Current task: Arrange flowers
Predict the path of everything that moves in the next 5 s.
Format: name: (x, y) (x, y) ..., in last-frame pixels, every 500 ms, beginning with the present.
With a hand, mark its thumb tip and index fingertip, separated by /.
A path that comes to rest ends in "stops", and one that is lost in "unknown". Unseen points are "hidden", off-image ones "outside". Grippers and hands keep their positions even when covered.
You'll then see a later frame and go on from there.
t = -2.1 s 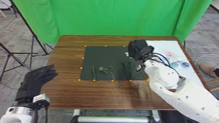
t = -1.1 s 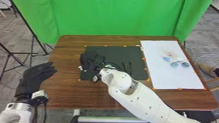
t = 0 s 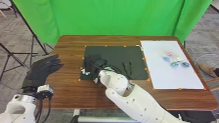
round pale blue flower: (175, 65) (175, 65) (175, 65) (175, 65) hidden (175, 65) (174, 65) (170, 65) (169, 65) (166, 65) hidden
left hand: (58, 55)/(63, 65) (58, 54)/(63, 64) (46, 62)/(51, 72) (44, 70)/(48, 80) (48, 70)/(52, 79) (52, 71)/(55, 79) stops
right hand: (87, 71)/(85, 68) (87, 70)/(86, 65) (85, 72)/(83, 64) (128, 62)/(131, 53) (166, 64)/(171, 57) (175, 67)/(180, 61) (172, 68)/(176, 63) (167, 68)/(171, 64) (167, 66)/(170, 63) (164, 67)/(166, 64) (158, 63)/(160, 60)

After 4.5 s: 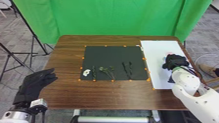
round pale blue flower: (166, 65) hidden hidden (108, 55) (90, 63) (94, 61) (93, 64) (94, 63) (95, 62) (95, 62) hidden
left hand: (54, 69)/(57, 78) (53, 70)/(56, 79) (52, 69)/(55, 78) (54, 66)/(57, 75) (57, 64)/(60, 73) (60, 63)/(62, 71) (62, 60)/(64, 69) (62, 60)/(64, 69) (62, 60)/(64, 69) (61, 61)/(64, 69) (57, 63)/(60, 71)
right hand: (164, 67)/(166, 64) (158, 63)/(160, 60) (140, 58)/(142, 55) (109, 57)/(108, 54) (90, 65)/(90, 61) (94, 63)/(93, 59) (93, 65)/(92, 61) (94, 65)/(93, 61) (95, 65)/(95, 61) (95, 64)/(94, 59) (107, 63)/(106, 56)

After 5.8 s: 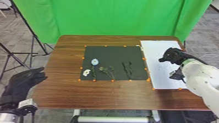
left hand: (44, 68)/(47, 77) (46, 67)/(49, 76) (48, 65)/(51, 74) (49, 64)/(52, 73) (52, 65)/(55, 74) (52, 66)/(56, 75) (52, 66)/(55, 75) (50, 65)/(53, 74) (52, 63)/(55, 73) (53, 60)/(56, 70) (54, 59)/(57, 69)
right hand: (159, 60)/(164, 55) (170, 62)/(175, 57) (180, 64)/(186, 59) (180, 65)/(186, 61) (181, 67)/(187, 63) (182, 67)/(186, 64) (176, 65)/(178, 62) (144, 58)/(146, 56) (112, 61)/(112, 57) (96, 66)/(96, 62) (99, 67)/(98, 63)

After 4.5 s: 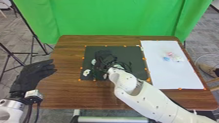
left hand: (53, 60)/(56, 70) (54, 59)/(57, 69) (55, 59)/(59, 69) (58, 59)/(61, 69) (58, 58)/(61, 68) (58, 58)/(61, 68) (58, 59)/(61, 68) (58, 61)/(60, 70) (57, 63)/(60, 72) (56, 65)/(59, 74) (56, 65)/(60, 75)
right hand: (96, 66)/(96, 62) (99, 67)/(98, 63) (96, 66)/(96, 62) (100, 64)/(97, 56) (102, 65)/(100, 59) (103, 65)/(101, 60) (102, 66)/(100, 60) (95, 63)/(97, 56) (121, 61)/(124, 54) (155, 59)/(159, 54) (168, 58)/(172, 53)

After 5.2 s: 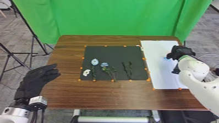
small bright blue flower: (166, 59) hidden hidden hidden hidden hidden hidden hidden (111, 67) stops
right hand: (167, 57)/(172, 53) (164, 60)/(168, 56) (163, 60)/(166, 57) (159, 55)/(161, 52) (140, 54)/(141, 52) (117, 59)/(117, 56) (114, 64)/(113, 61) (111, 67)/(109, 63) (107, 66)/(109, 61) (120, 62)/(123, 56) (144, 57)/(147, 51)

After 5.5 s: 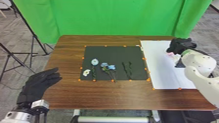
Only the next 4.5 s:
cream white flower: (178, 59) hidden hidden hidden hidden (137, 51) (126, 54) (126, 59) (123, 60) (123, 62)
right hand: (167, 51)/(171, 46) (171, 58)/(175, 54) (174, 63)/(177, 58) (173, 62)/(175, 59) (162, 58)/(163, 55) (139, 52)/(139, 49) (127, 55)/(127, 52) (127, 60)/(126, 57) (125, 61)/(124, 57) (123, 61)/(123, 55)

